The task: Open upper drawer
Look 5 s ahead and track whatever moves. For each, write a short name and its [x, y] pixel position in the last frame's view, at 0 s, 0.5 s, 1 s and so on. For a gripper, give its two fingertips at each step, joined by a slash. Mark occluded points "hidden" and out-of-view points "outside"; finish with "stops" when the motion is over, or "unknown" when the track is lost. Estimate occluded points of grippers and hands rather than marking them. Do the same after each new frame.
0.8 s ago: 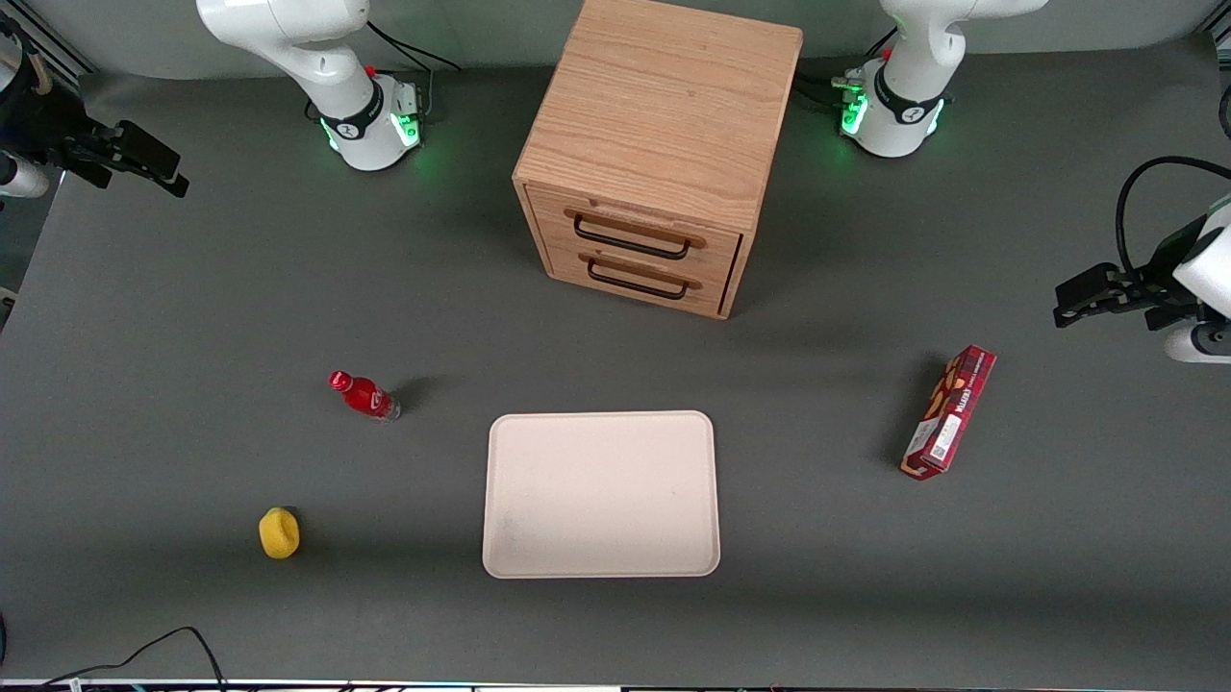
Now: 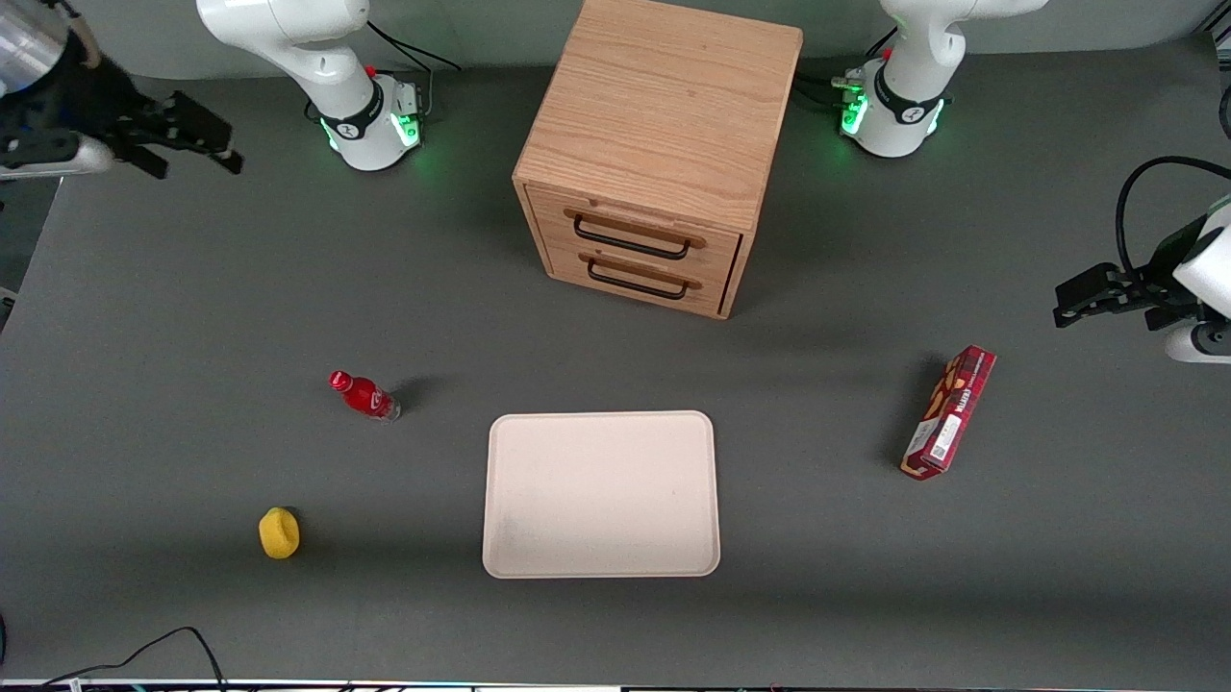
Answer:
wooden upper drawer with black handle: [650, 160] [650, 160] [650, 160] [650, 160] [650, 160] [650, 160] [646, 173] [636, 210] [628, 237] [618, 269] [609, 298]
gripper: [173, 174]/[242, 169] [345, 229]/[403, 180] [510, 278]/[541, 218] [586, 295]/[614, 240] [614, 294]/[642, 243] [622, 292]/[650, 241] [621, 308]/[650, 257] [600, 354]/[632, 307] [588, 382]/[622, 336] [571, 415]/[607, 369] [546, 448]/[582, 401]

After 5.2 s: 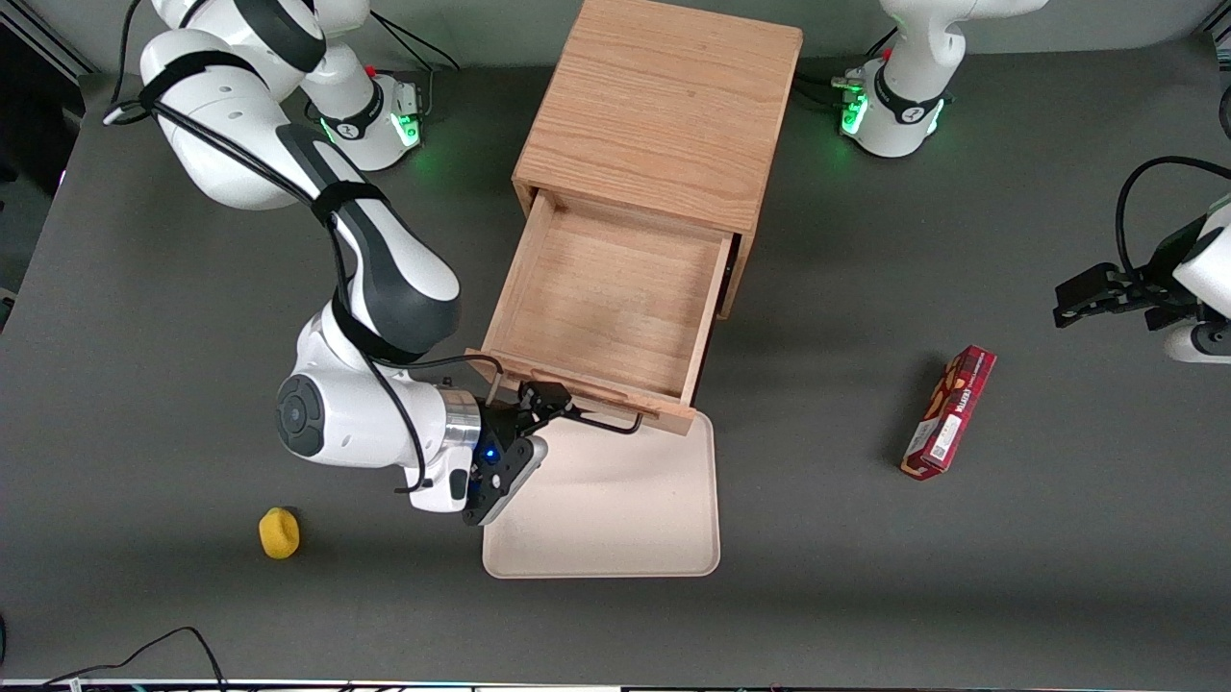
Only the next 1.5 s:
gripper: [540, 459]/[577, 413] [536, 480]/[574, 434] [479, 459]/[526, 404] [296, 290]/[373, 259]

